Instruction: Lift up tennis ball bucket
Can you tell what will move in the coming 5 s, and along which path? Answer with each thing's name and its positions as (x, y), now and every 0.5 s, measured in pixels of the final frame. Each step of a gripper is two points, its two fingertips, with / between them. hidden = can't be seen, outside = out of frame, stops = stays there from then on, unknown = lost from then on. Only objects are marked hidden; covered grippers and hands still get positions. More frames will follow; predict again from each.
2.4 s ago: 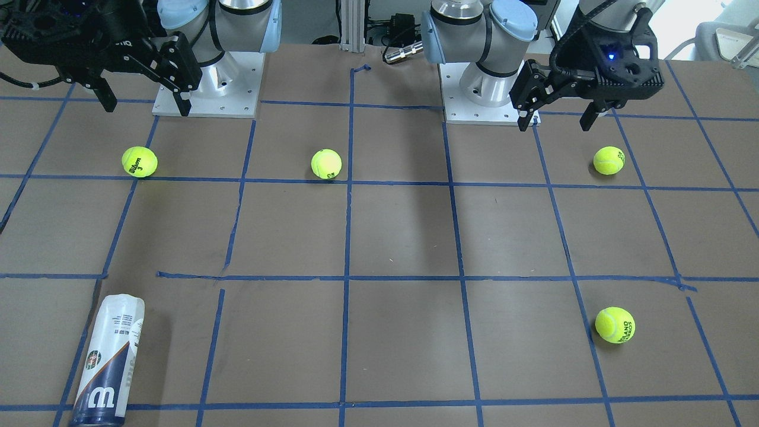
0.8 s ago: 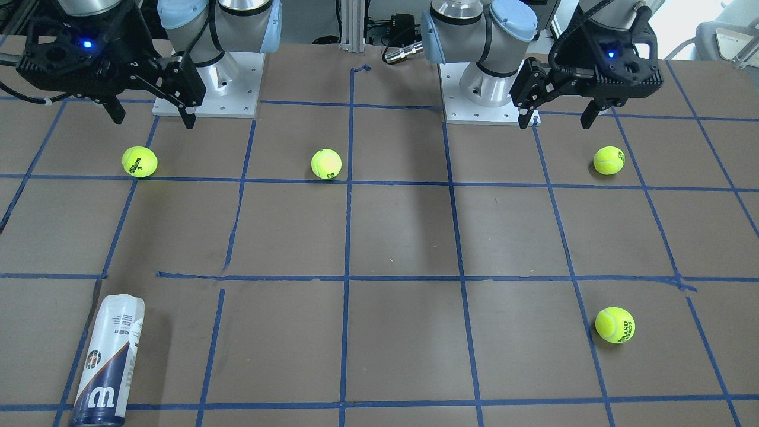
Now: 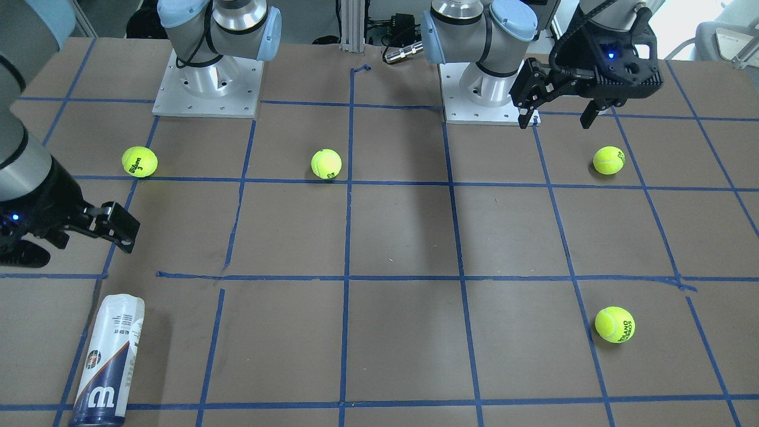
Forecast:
white and blue tennis ball can: (109, 361) (109, 361) (109, 361) (109, 361) (109, 361) (129, 358) (167, 353) (204, 349) (249, 338) (301, 322) (334, 306)
robot's left gripper: (580, 126)/(523, 126) (579, 126)/(522, 126) (579, 127)/(522, 127) (580, 127)/(523, 127) (578, 127)/(521, 127) (577, 127)/(520, 127) (578, 127)/(522, 127) (579, 128)/(523, 129) (583, 129)/(526, 130) (608, 133)/(553, 137) (622, 133)/(568, 137)
robot's right gripper: (130, 248)/(69, 244) (121, 320)/(62, 322) (128, 352)/(74, 356) (139, 361)/(87, 365) (143, 360)/(93, 365) (141, 362)/(98, 365) (137, 364)/(101, 368) (204, 350)/(164, 362) (271, 327)/(238, 351) (316, 308)/(298, 341) (350, 293)/(346, 326)

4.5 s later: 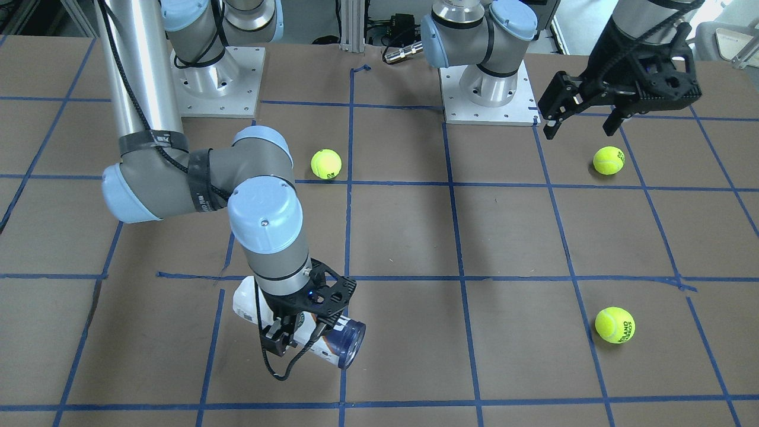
white and blue tennis ball can: (299, 323) (332, 308) (365, 292) (388, 284) (400, 283) stops
robot's left gripper: (605, 132)/(550, 136) (622, 133)/(568, 137) (622, 133)/(568, 137) (622, 135)/(568, 139) (622, 139)/(568, 143) (616, 144)/(563, 146) (612, 147)/(560, 148) (604, 150)/(552, 150) (560, 172)/(515, 167) (522, 212)/(484, 204) (492, 239)/(460, 232)
robot's right gripper: (313, 310)/(294, 342) (349, 294)/(344, 328) (372, 276)/(378, 307) (396, 271)/(403, 299) (400, 272)/(406, 299) (397, 266)/(405, 303) (387, 270)/(391, 309) (340, 262)/(330, 308) (267, 262)/(233, 311) (207, 210)/(153, 249) (193, 174)/(126, 198)

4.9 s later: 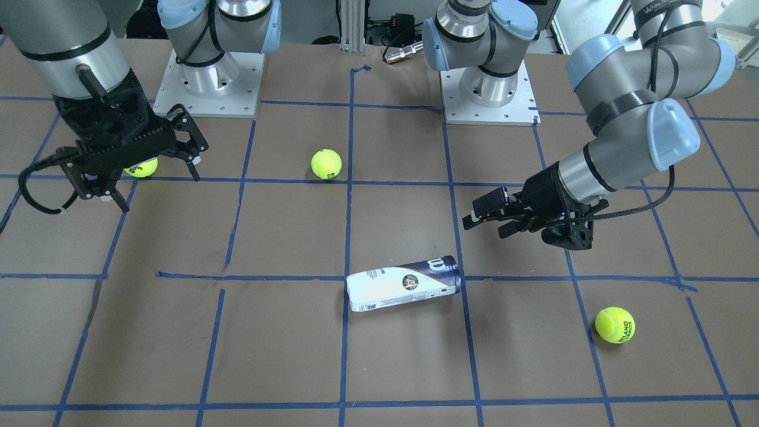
white and blue tennis ball can: (402, 282) (402, 282) (402, 282) (402, 282) (406, 285) (416, 291) (426, 297) (445, 304) (459, 311) (447, 314) (443, 314)
robot's left gripper: (497, 233)/(465, 225) (483, 260)/(454, 254) (465, 273)/(437, 267) (454, 274)/(427, 268) (446, 275)/(426, 270) (441, 279)/(433, 278) (445, 286)/(442, 286) (458, 284)/(458, 284) (457, 292)/(457, 292) (436, 298)/(436, 298) (440, 296)/(416, 293)
robot's right gripper: (195, 179)/(131, 207) (183, 160)/(111, 171) (189, 151)/(120, 157) (192, 155)/(125, 158) (192, 158)/(129, 154) (195, 162)/(133, 157) (198, 163)/(136, 158) (195, 159)/(133, 154) (197, 156)/(135, 151) stops

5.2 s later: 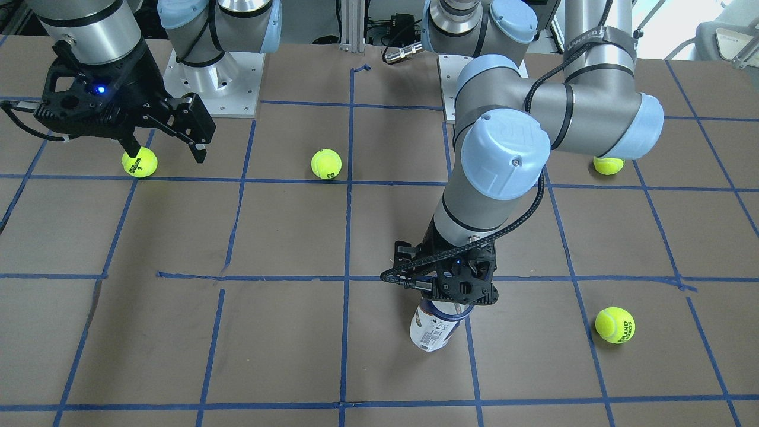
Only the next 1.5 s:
robot's left gripper: (446, 288)/(410, 285) (473, 249)/(414, 244) (547, 206)/(485, 200) (569, 167)/(510, 163)

